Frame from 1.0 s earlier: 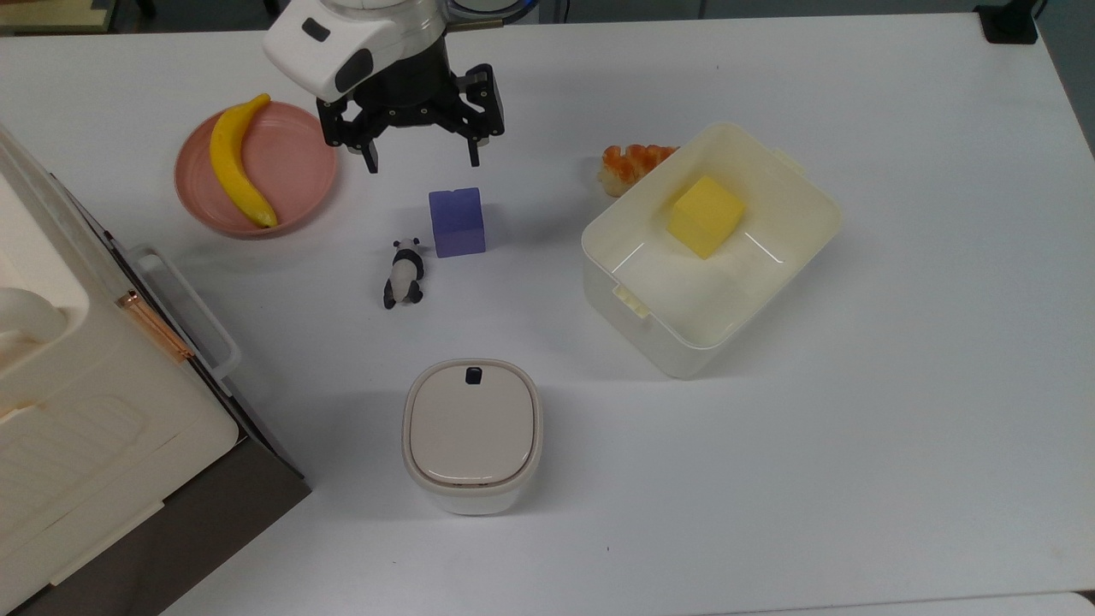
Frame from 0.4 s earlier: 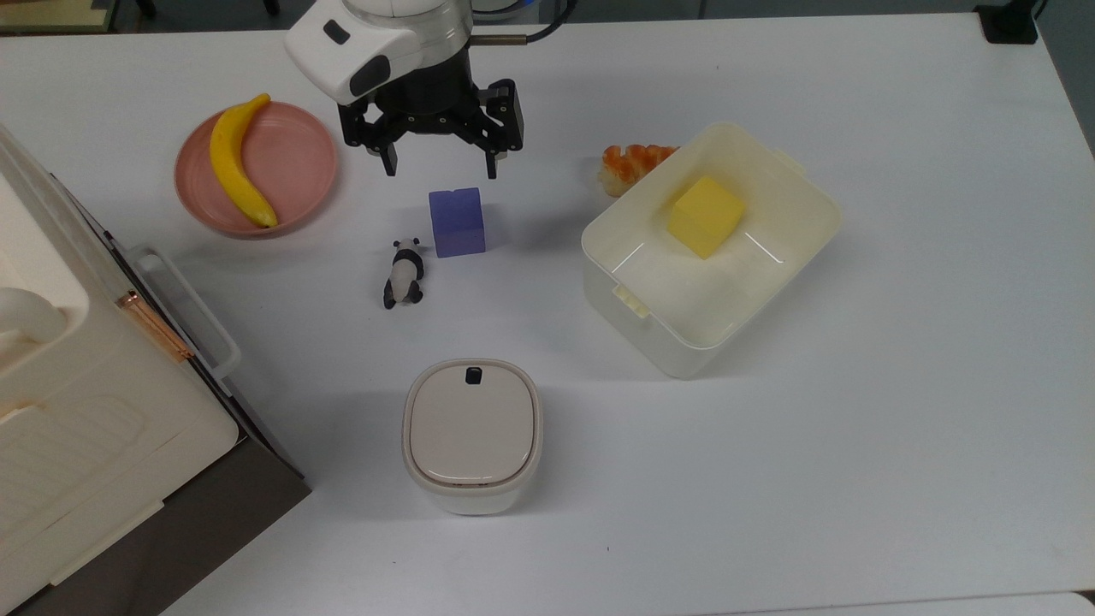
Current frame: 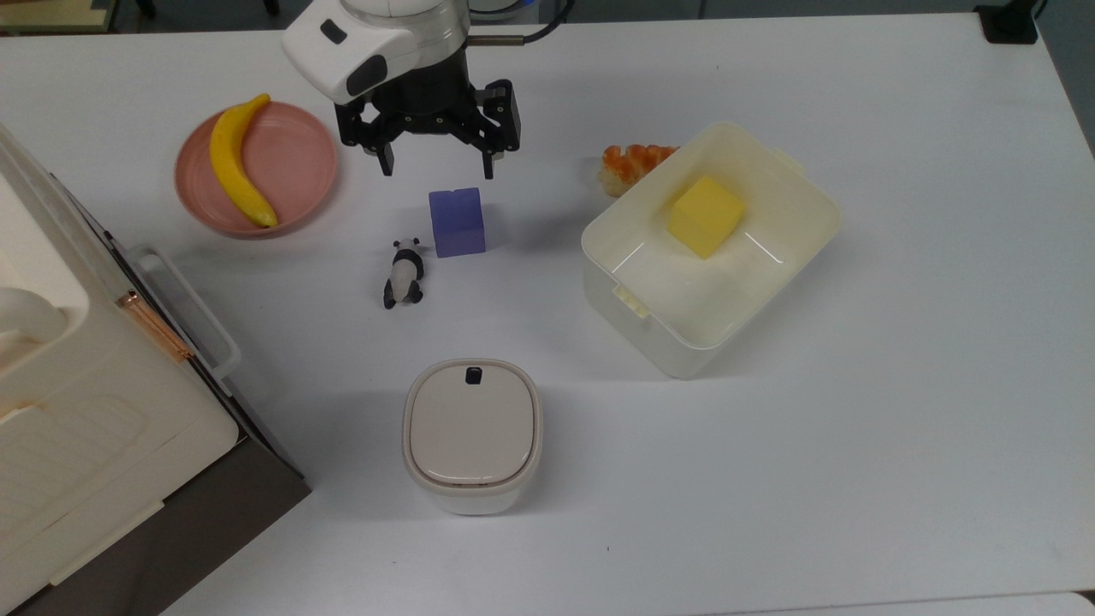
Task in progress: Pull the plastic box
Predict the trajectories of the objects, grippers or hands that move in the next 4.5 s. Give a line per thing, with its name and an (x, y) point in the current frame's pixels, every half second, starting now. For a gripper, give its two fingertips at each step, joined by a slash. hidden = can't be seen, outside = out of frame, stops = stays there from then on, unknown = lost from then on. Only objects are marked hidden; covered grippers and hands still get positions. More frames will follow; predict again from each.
translucent plastic box: (708, 250) (708, 250) (708, 250) (737, 265) (751, 272) (751, 272) (750, 272) (738, 269) (663, 253) (659, 253)
yellow cube: (705, 216) (705, 216) (705, 216) (726, 226) (737, 231) (737, 231) (736, 231) (722, 229) (645, 230) (643, 231)
gripper: (393, 166)/(484, 170) (457, 179)/(546, 176) (564, 178)/(648, 174) (639, 191)/(716, 180) (653, 217)/(719, 182) (655, 238)/(710, 193) (682, 267)/(726, 220) (653, 278)/(679, 221) (572, 284)/(600, 223) (609, 260)/(665, 216)

